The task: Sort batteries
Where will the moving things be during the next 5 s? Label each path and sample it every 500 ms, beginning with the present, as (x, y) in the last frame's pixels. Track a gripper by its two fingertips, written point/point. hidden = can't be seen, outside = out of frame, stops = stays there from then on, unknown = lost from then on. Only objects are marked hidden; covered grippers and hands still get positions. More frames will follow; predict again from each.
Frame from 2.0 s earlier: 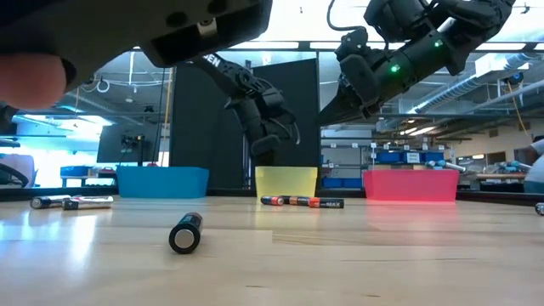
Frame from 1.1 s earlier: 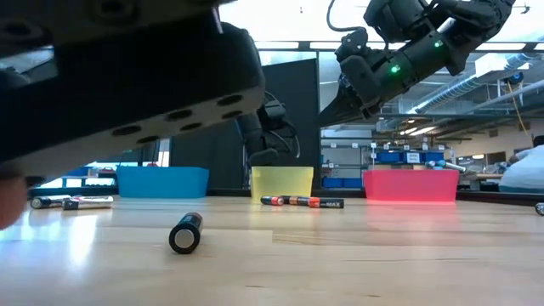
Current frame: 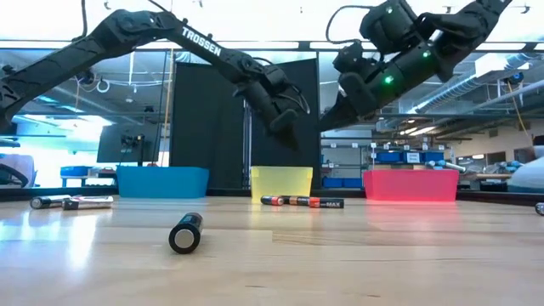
robot's left gripper: (298, 148)/(298, 148) (326, 130)/(326, 130) (338, 121)/(338, 121) (328, 110)/(328, 110) (263, 92)/(263, 92) (234, 115)/(234, 115) stops
robot's right gripper: (314, 130)/(314, 130) (320, 140)/(320, 140) (334, 156)/(334, 156) (331, 150)/(331, 150) (341, 155)/(341, 155) (349, 158)/(349, 158) (393, 134)/(394, 135) (426, 131)/(429, 135) (408, 136)/(411, 138) (417, 140)/(418, 141) (489, 162)/(475, 166)

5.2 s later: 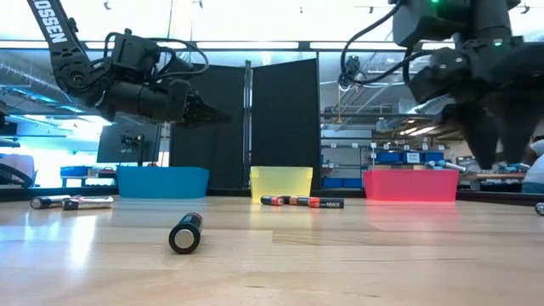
silver battery: (541, 208) (541, 208) (541, 208) hidden hidden (531, 207) (456, 183) (362, 129) (316, 80) (310, 65) (311, 64)
robot's left gripper: (233, 119)/(233, 118) (232, 121)/(232, 121) (232, 123)/(232, 123) (232, 124)/(232, 124) (232, 124)/(232, 124) (232, 124)/(232, 124) (232, 123)/(232, 122) (235, 107)/(235, 106) (269, 81)/(268, 73) (300, 74)/(297, 57) (320, 66)/(315, 48)
robot's right gripper: (521, 162)/(492, 168) outside/(529, 185) outside/(534, 197) outside/(534, 211) outside/(542, 214) outside/(537, 212) (496, 198)/(462, 189) (349, 136)/(344, 122) (309, 79)/(311, 64) (307, 71)/(309, 55) (306, 70)/(309, 55)

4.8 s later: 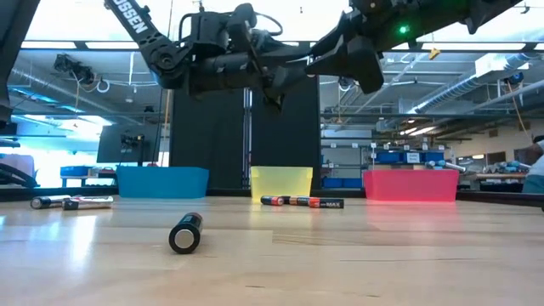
silver battery: (310, 65) (311, 64) (311, 64) (275, 76) (206, 125) (180, 150) hidden hidden hidden hidden hidden
robot's left gripper: (315, 68)/(310, 50) (319, 64)/(316, 53) (317, 62)/(315, 57) (284, 77)/(283, 73) (206, 126)/(207, 125) (177, 169)/(179, 169) (172, 186)/(174, 186) (170, 189)/(172, 189) (170, 188)/(175, 188) (197, 149)/(200, 149) (228, 114)/(228, 114)
robot's right gripper: (306, 70)/(309, 55) (306, 69)/(309, 54) (305, 61)/(313, 45) (313, 88)/(320, 81) (318, 103)/(318, 102) (317, 104)/(317, 104) (319, 108)/(319, 108) (319, 108)/(319, 108) (319, 108)/(319, 108) (319, 108)/(319, 108) (317, 121)/(317, 121)

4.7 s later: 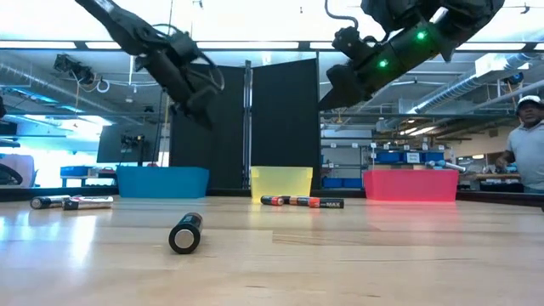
black and orange MAX battery: (326, 203) (326, 203) (326, 203) (325, 203) (322, 203) (303, 175) (280, 139) hidden hidden hidden hidden
robot's left gripper: (212, 127)/(213, 127) (233, 113)/(234, 113) (235, 111)/(235, 111) (235, 109)/(236, 109) (235, 110)/(235, 110) (235, 111)/(235, 110) (237, 110)/(238, 110) stops
robot's right gripper: (317, 110)/(318, 110) (318, 123)/(318, 123) (332, 141)/(332, 143) (335, 190)/(335, 191) (327, 214)/(328, 213) (308, 160)/(309, 160) (279, 149)/(281, 149) (279, 182)/(280, 182) (280, 190)/(282, 190) (279, 189)/(282, 188) (273, 142)/(275, 142)

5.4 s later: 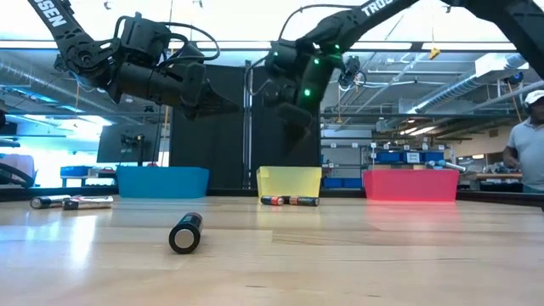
black and copper battery: (304, 201) (304, 201) (304, 201) (304, 201) (304, 201) (305, 193) (307, 153) (371, 146) hidden hidden hidden
black and orange battery: (272, 201) (272, 201) (272, 201) (272, 201) (272, 201) (272, 201) (269, 201) (274, 201) (279, 201) (283, 201) (284, 201)
robot's right gripper: (283, 156)/(283, 156) (323, 156)/(323, 156) (318, 178)/(320, 179) (310, 196)/(319, 196) (313, 202)/(318, 203) (314, 207)/(316, 207) (313, 166)/(314, 167) (382, 141)/(385, 141) (397, 175)/(401, 175) (397, 176)/(404, 176) (394, 167)/(399, 167)

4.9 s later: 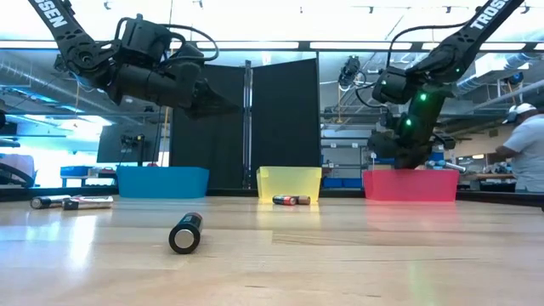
black Duracell battery: (186, 233) (186, 233) (186, 233) (186, 233) (186, 233) (192, 232) (215, 218) (307, 152) (361, 70) (359, 19) (371, 12)
robot's left gripper: (240, 108)/(240, 107) (238, 109)/(238, 109) (212, 89)/(212, 89) (206, 122)/(202, 121) (226, 187)/(183, 189) (213, 230)/(165, 242) (177, 248)/(165, 251) (293, 244)/(288, 245) (363, 58)/(363, 50) (350, 20)/(350, 13) (379, 11)/(380, 4)
robot's right gripper: (396, 175)/(403, 174) (366, 134)/(366, 134) (360, 137)/(360, 138) (362, 134)/(363, 135) (372, 134)/(372, 134) (383, 135)/(383, 136) (385, 136)/(385, 136) (392, 140)/(391, 140) (376, 65)/(375, 69) (375, 0)/(368, 21) outside/(367, 16)

